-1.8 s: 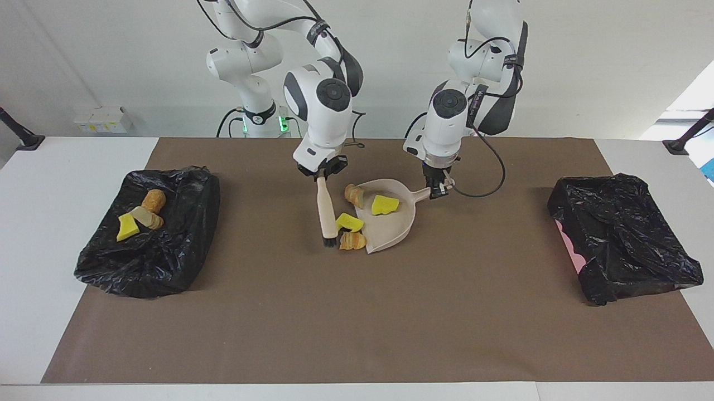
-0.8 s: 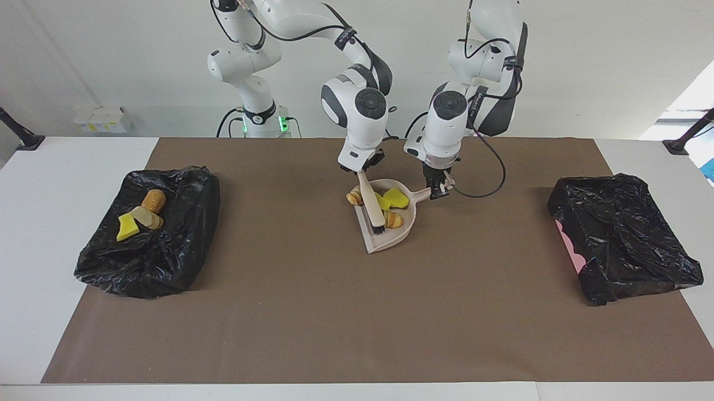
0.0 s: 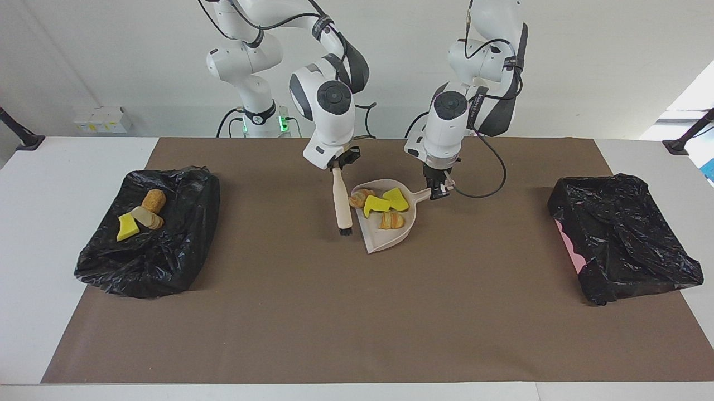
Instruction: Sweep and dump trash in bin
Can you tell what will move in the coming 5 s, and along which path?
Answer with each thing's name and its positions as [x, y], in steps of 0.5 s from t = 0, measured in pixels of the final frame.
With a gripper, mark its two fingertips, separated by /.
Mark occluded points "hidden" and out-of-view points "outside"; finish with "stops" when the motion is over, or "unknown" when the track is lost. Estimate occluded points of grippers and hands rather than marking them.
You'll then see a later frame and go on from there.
beige hand brush: [340, 197] [347, 190] [347, 189] [352, 185] [364, 178] [384, 173] [386, 178] [385, 170] stops
beige dustpan: [388, 213] [390, 214] [390, 214] [415, 215] [460, 212] [536, 200] [583, 192] [636, 187] [656, 189] [671, 192] [683, 190]
yellow sponge wedge: [395, 199] [397, 200] [397, 200] [423, 202] [468, 199] [542, 184] [584, 174] [635, 168] [650, 170] [649, 176] [652, 177]
notched yellow sponge piece: [376, 205] [378, 206] [378, 206] [403, 207] [446, 203] [521, 190] [566, 184] [619, 181] [631, 185] [630, 195] [617, 199]
tapered bread piece: [361, 197] [365, 198] [365, 198] [388, 198] [428, 194] [498, 183] [542, 178] [592, 177] [590, 196] [585, 209] [583, 209]
rounded bread piece: [390, 221] [393, 222] [393, 222] [418, 224] [462, 221] [541, 207] [589, 198] [645, 193] [659, 195] [662, 201] [629, 226]
robot's left gripper: [429, 191]/[433, 199] [431, 192]/[435, 200] [432, 192]/[435, 200] [450, 198]/[454, 206] [504, 193]/[508, 201] [584, 172]/[591, 180] [627, 158]/[636, 166] [677, 147]/[688, 154] outside outside outside
robot's right gripper: [333, 169]/[341, 168] [338, 165]/[345, 164] [339, 164]/[347, 163] [340, 163]/[347, 163] [360, 152]/[367, 151] [376, 150]/[384, 149] [378, 154]/[391, 153] [363, 156]/[392, 156] [329, 160]/[362, 158] [273, 168]/[310, 164] [197, 168]/[238, 165]

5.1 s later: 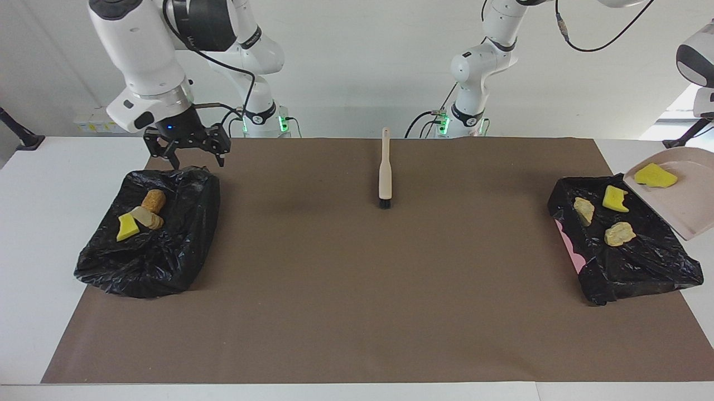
beige dustpan: [686, 189] [696, 185] [702, 189] [672, 200] [601, 216] [530, 234] [465, 254] [411, 277] [394, 276] stops
yellow sponge wedge: [655, 176] [664, 177] [649, 203] hidden [641, 216] stops
robot's left gripper: outside outside outside outside [643, 161]/[656, 168] [549, 176]/[561, 181] [465, 197]/[476, 199] [401, 226]/[411, 227] [387, 229]/[397, 229] [386, 226]/[405, 227] [440, 202]/[474, 204]
robot's right gripper: [180, 167]/[221, 164] [156, 148]/[198, 149] stops

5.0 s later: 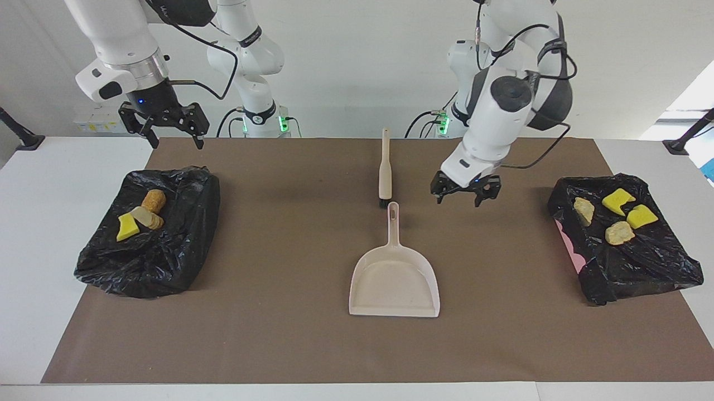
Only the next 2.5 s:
robot's left gripper: [437, 203]/[471, 205] [527, 171]/[566, 177] [564, 122]/[606, 128] [564, 121]/[607, 127] stops

